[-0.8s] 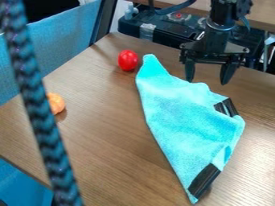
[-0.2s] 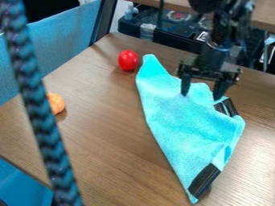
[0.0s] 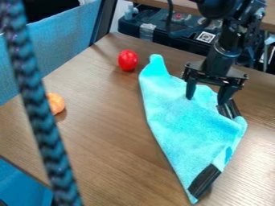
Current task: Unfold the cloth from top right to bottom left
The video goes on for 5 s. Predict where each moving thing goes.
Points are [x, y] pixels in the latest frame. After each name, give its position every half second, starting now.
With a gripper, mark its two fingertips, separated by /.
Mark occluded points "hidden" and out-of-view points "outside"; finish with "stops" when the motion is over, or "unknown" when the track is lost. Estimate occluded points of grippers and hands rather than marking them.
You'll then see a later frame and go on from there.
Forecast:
black robot gripper: [189, 99]/[220, 105] [195, 100]/[226, 106] [199, 100]/[232, 106] [201, 99]/[234, 107] [203, 99]/[236, 106] [204, 99]/[236, 107] [202, 101]/[234, 110] [211, 106]/[228, 111] [217, 108]/[223, 110] [213, 101]/[217, 102] [190, 88]/[194, 89]

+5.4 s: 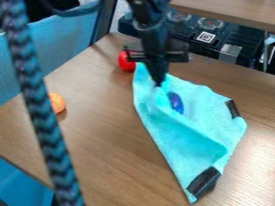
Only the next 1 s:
turquoise cloth with black tape: [186, 126] [166, 131] [147, 129]
black robot gripper: [157, 86]/[161, 86] [110, 95]/[113, 94] [71, 96]/[74, 95]

